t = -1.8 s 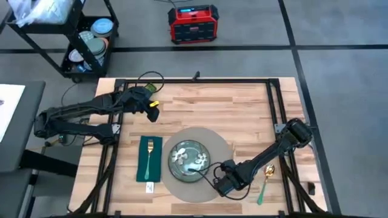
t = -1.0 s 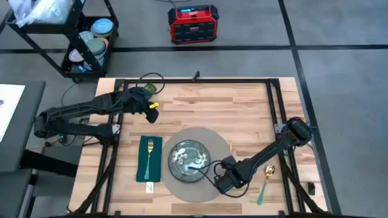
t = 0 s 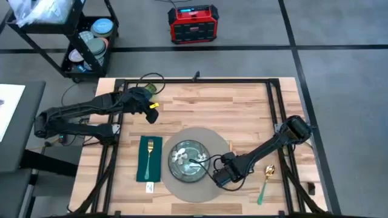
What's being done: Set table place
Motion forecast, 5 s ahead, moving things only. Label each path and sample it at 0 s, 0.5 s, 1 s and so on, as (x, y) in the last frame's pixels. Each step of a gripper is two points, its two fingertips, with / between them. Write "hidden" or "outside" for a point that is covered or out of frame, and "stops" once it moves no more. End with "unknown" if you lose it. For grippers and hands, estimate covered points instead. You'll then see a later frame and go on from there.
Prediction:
gold knife: (232, 162) (230, 162) (228, 163) (225, 164) (223, 165) (221, 163) (220, 163) stops
right gripper: (230, 164)/(235, 164) (228, 164)/(233, 164) (226, 164)/(230, 164) (223, 165)/(228, 164) (221, 165)/(225, 164) (218, 163)/(222, 162) (217, 163)/(222, 162) (214, 158)/(219, 158) (214, 159)/(220, 158) stops

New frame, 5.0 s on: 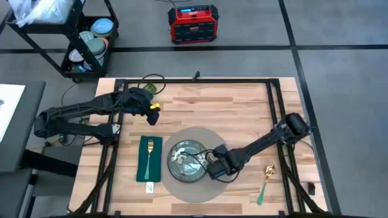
right gripper: (215, 160)/(221, 160) (216, 162)/(221, 162) (216, 163)/(221, 162) (214, 163)/(219, 162) (211, 161)/(216, 160) (210, 159)/(218, 159) (223, 165)/(232, 164) (243, 175)/(253, 175) (255, 180)/(266, 181) (257, 179)/(266, 180) (259, 177)/(265, 178)

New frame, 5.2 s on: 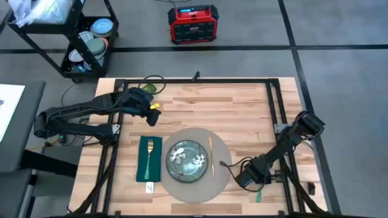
gold spoon with green handle: (262, 181) (254, 176) (246, 168) (245, 159) (244, 150) (243, 146) (243, 146) (237, 150) (227, 153) (222, 153) (221, 155)
left gripper: (159, 105)/(151, 102) (159, 105)/(151, 102) (159, 105)/(151, 102) (159, 107)/(151, 103) (159, 108)/(151, 105) (159, 108)/(152, 105) (159, 107)/(152, 104) (159, 107)/(152, 104) (159, 108)/(152, 105) (160, 110)/(152, 107) (160, 112)/(151, 109)
right gripper: (260, 177)/(265, 177) (252, 170)/(256, 170) (242, 157)/(247, 156) (241, 149)/(245, 148) (239, 142)/(244, 141) (239, 140)/(243, 139) (239, 140)/(244, 138) (233, 144)/(238, 143) (224, 149)/(228, 148) (219, 149)/(223, 148) (216, 148)/(222, 147)

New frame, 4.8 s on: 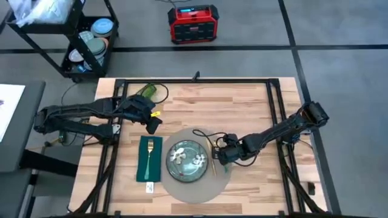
gold spoon with green handle: (221, 154) (220, 157) (219, 159) (218, 162) stops
right gripper: (218, 150)/(222, 148) (215, 145)/(220, 144) (212, 140)/(218, 140) (209, 136)/(215, 137) (206, 139)/(213, 139) (204, 140)/(210, 141) stops

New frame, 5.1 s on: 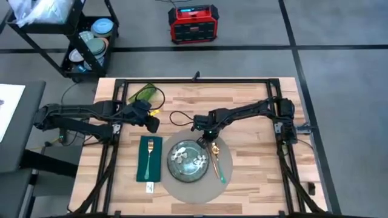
right gripper: (206, 142)/(211, 143) (207, 139)/(212, 140) (212, 148)/(218, 149) (212, 145)/(219, 147) (212, 148)/(219, 149) (212, 148)/(219, 149) (213, 150)/(218, 150) (215, 149)/(220, 149) (216, 146)/(220, 146) stops

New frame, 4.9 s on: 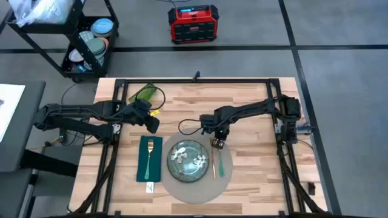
green drinking glass: (142, 96) (142, 96) (142, 96) (142, 96) (142, 96) (143, 96) (143, 96) (143, 94) (144, 92) (158, 97) (176, 103)
left gripper: (159, 111)/(151, 108) (159, 111)/(151, 108) (155, 101)/(145, 96) (144, 103)/(135, 95) (133, 105)/(125, 95) (132, 106)/(124, 95) (137, 106)/(128, 95) (140, 105)/(130, 96) (145, 100)/(134, 92) (155, 101)/(149, 90) (175, 108)/(177, 96)
right gripper: (216, 144)/(221, 144) (215, 142)/(222, 143) (226, 117)/(233, 119) (228, 116)/(235, 118) (230, 115)/(237, 117) (231, 114)/(238, 116) (232, 113)/(239, 115) (232, 113)/(239, 115) (235, 113)/(242, 115) (248, 112)/(255, 114) (262, 111)/(268, 114)

